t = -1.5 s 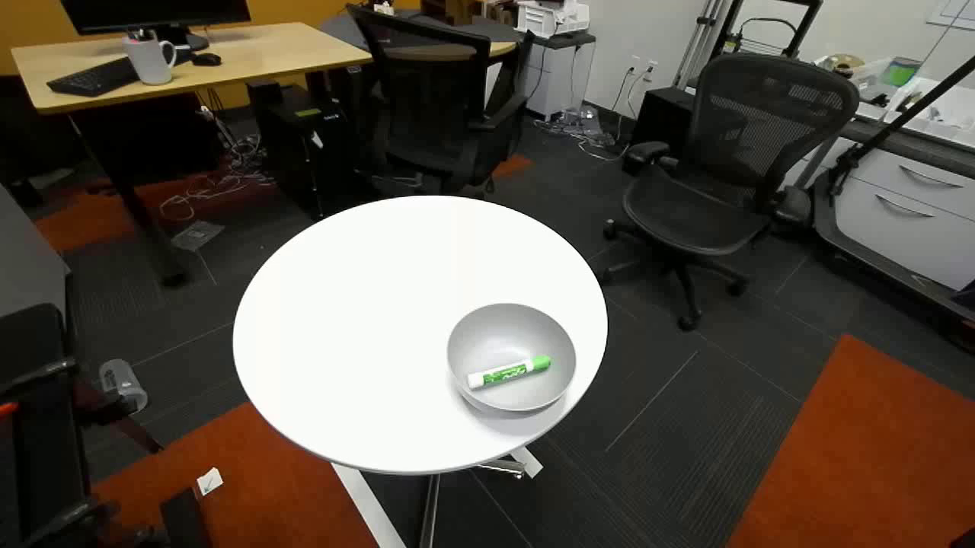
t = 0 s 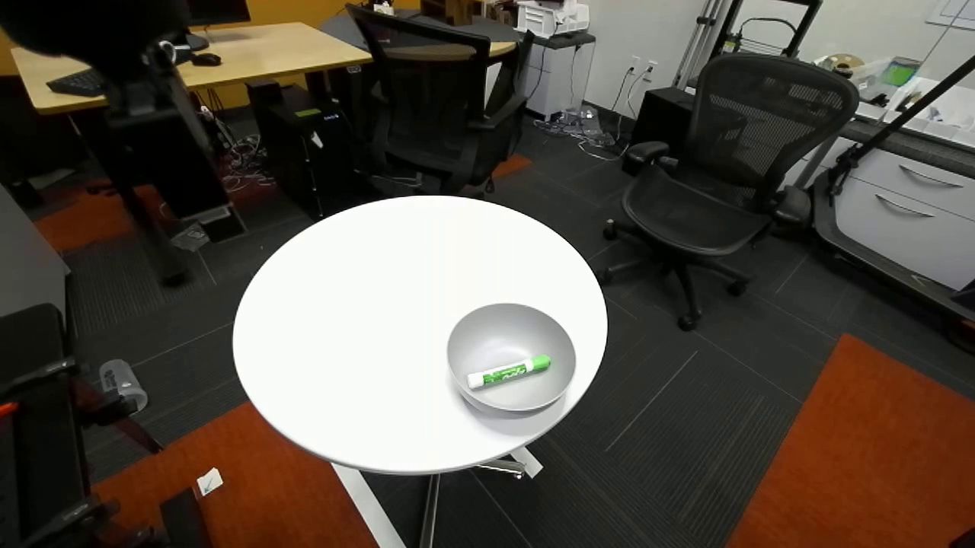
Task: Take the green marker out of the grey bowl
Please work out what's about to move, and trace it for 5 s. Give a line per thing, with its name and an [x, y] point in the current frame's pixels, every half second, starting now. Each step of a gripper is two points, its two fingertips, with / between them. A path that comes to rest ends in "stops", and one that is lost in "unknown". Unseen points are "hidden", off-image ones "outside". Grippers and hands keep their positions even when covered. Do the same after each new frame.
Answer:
gripper: [235, 229]/[203, 160] [344, 261]/[320, 195] [424, 304]/[401, 239] [480, 336]/[456, 277] [505, 336]/[479, 281] [506, 338]/[479, 283] [524, 356]/[497, 301] [525, 370]/[499, 316] [528, 384]/[505, 330] [532, 389]/[515, 341] [532, 378]/[526, 361]

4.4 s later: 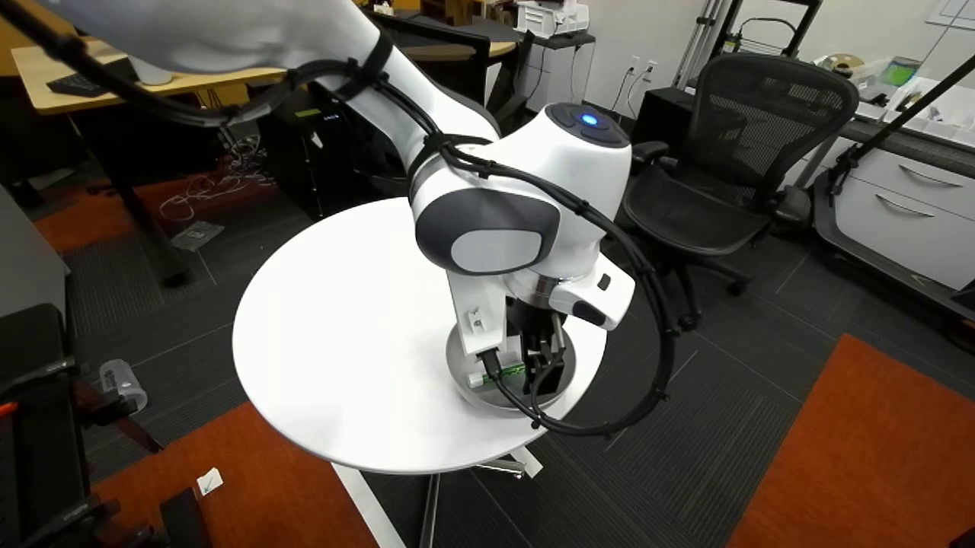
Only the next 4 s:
green marker: [509, 371] [509, 371] [512, 367] [519, 333] [486, 306] [453, 279] [429, 264] [428, 288] [428, 298]
gripper: [531, 390]/[513, 337] [532, 381]/[524, 357] [534, 375]/[531, 364] [544, 333]/[539, 323] [518, 282]/[512, 274] [465, 259]/[461, 251] [449, 263]/[446, 256] [447, 282]/[443, 272] [449, 285]/[443, 268]

